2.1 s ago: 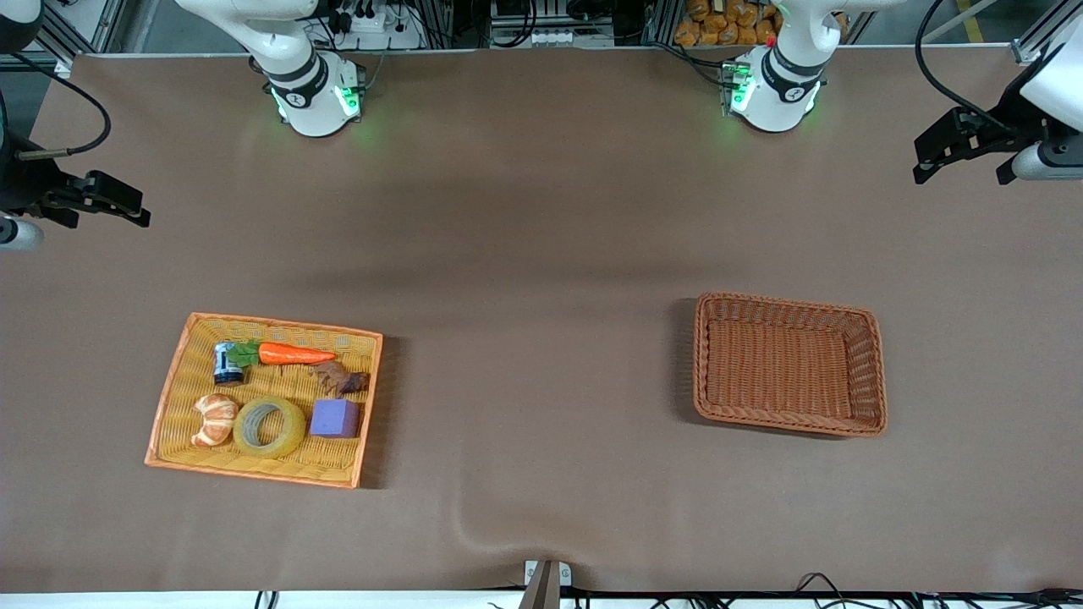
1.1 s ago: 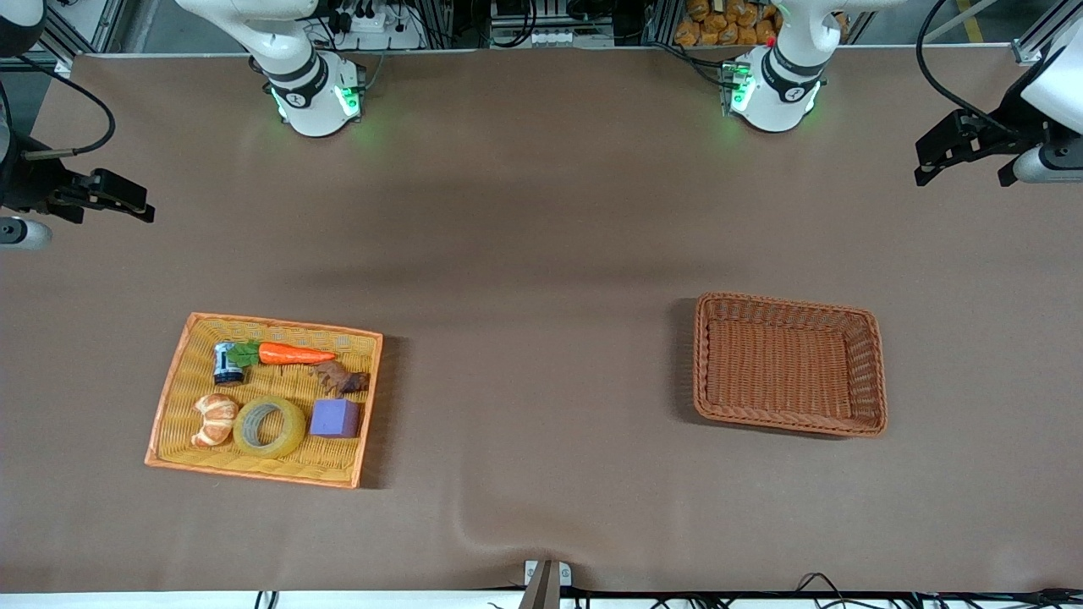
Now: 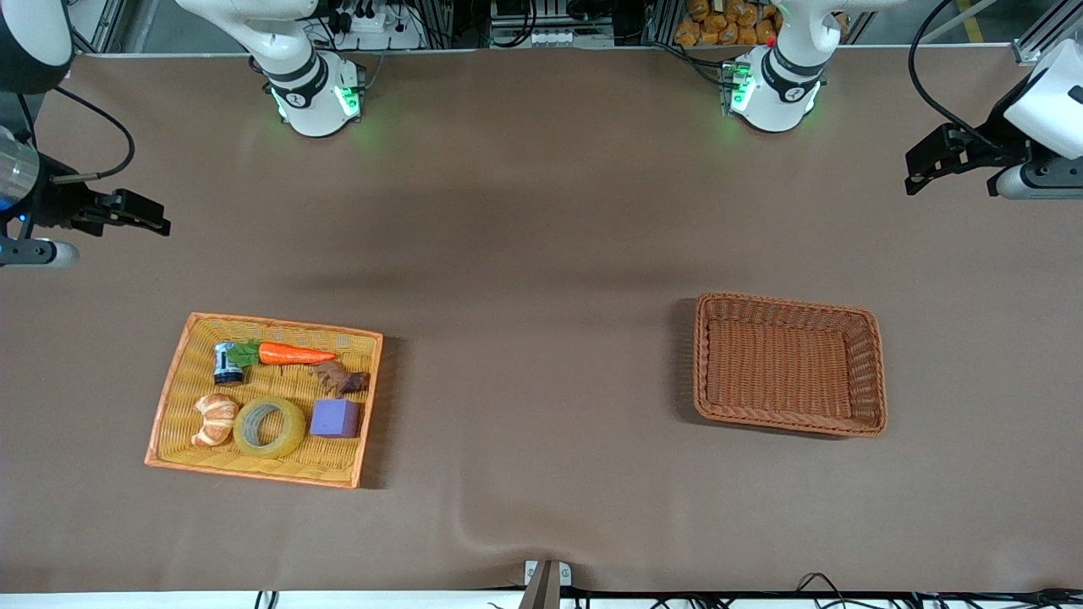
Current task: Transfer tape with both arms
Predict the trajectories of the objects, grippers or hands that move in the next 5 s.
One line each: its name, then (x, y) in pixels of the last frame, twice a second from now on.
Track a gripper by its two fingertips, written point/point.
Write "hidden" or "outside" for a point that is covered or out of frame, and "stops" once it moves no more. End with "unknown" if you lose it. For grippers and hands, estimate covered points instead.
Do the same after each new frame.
robot's right gripper: (105, 230)/(166, 230) (126, 285)/(181, 288) (147, 354)/(192, 367) (174, 366)/(212, 389) (197, 387)/(234, 410) (194, 403)/(237, 421) (214, 403)/(253, 426) (228, 399)/(262, 426) (234, 397)/(266, 423) (248, 406)/(259, 415) (235, 415)/(243, 421)

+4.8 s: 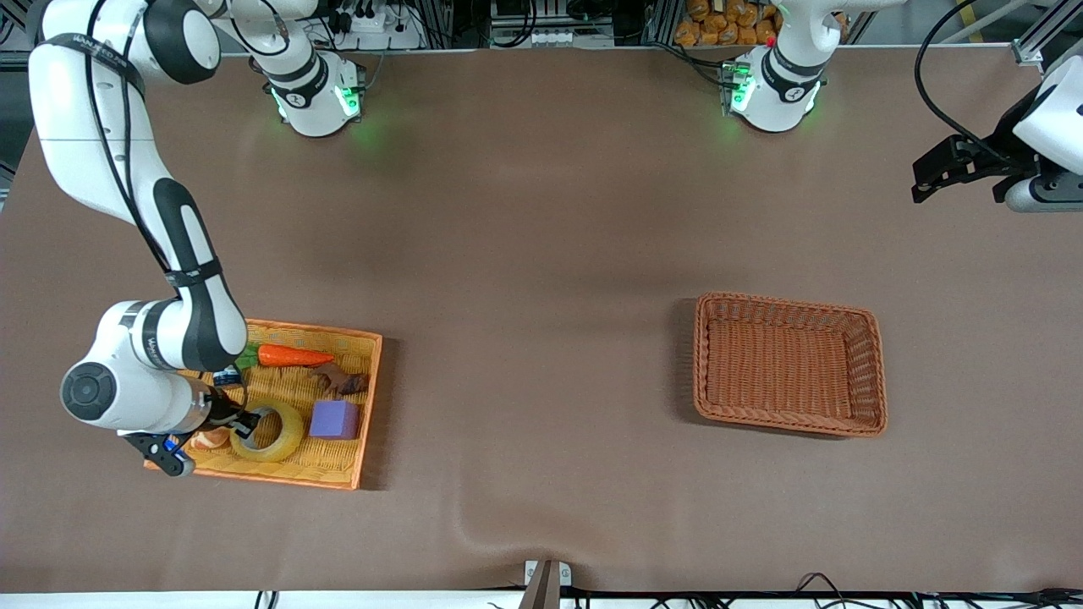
yellow tape roll: (267, 431) (230, 415) (300, 364) (469, 302) (575, 280) (593, 278) stops
robot's left gripper: (918, 197)/(992, 195) (916, 201)/(990, 200) (920, 200)/(994, 199) (923, 200)/(998, 198) (923, 200)/(998, 198) (923, 200)/(999, 198) (916, 217)/(989, 215) (808, 279)/(873, 287) (667, 300)/(721, 304) (613, 284)/(660, 283) (594, 282)/(638, 280)
robot's right gripper: (245, 412)/(253, 418) (199, 405)/(209, 411) (257, 354)/(268, 357) (437, 297)/(449, 299) (564, 254)/(575, 256) (542, 278)/(580, 290) (413, 321)/(459, 335) (319, 303)/(372, 307) (171, 277)/(231, 268) (112, 245)/(178, 237) (75, 240)/(142, 235)

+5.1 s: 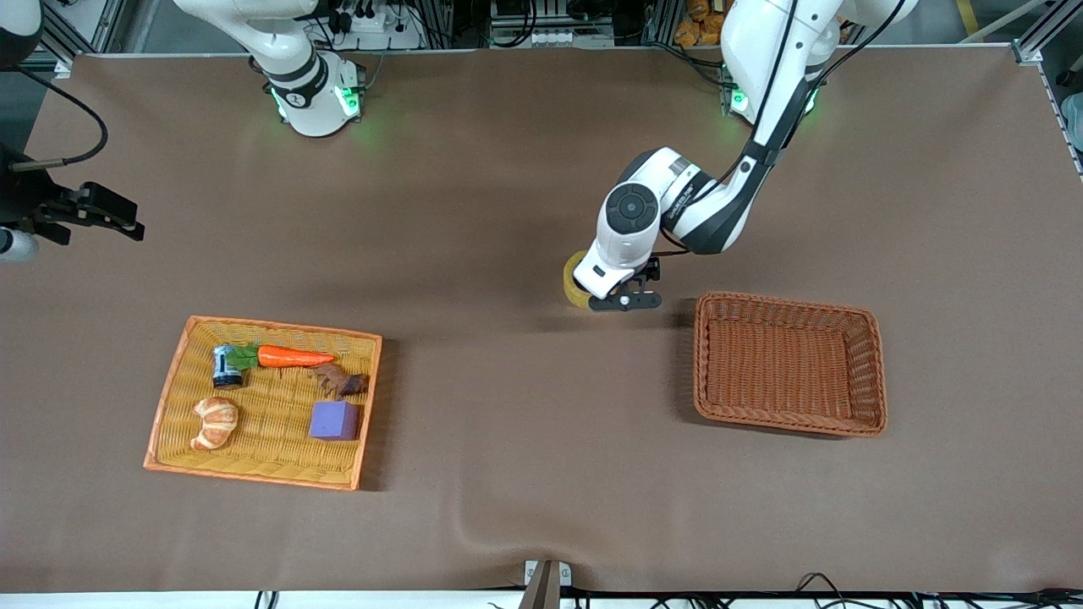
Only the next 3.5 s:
yellow tape roll: (591, 279) (591, 279) (586, 281) (640, 304) (701, 331) (762, 357) stops
robot's left gripper: (594, 283)/(638, 281) (592, 279)/(633, 276) (601, 280)/(617, 278) (644, 308)/(655, 306) (757, 347)/(766, 342) (780, 347)/(791, 340) (804, 345)/(848, 316) (894, 260)/(964, 245)

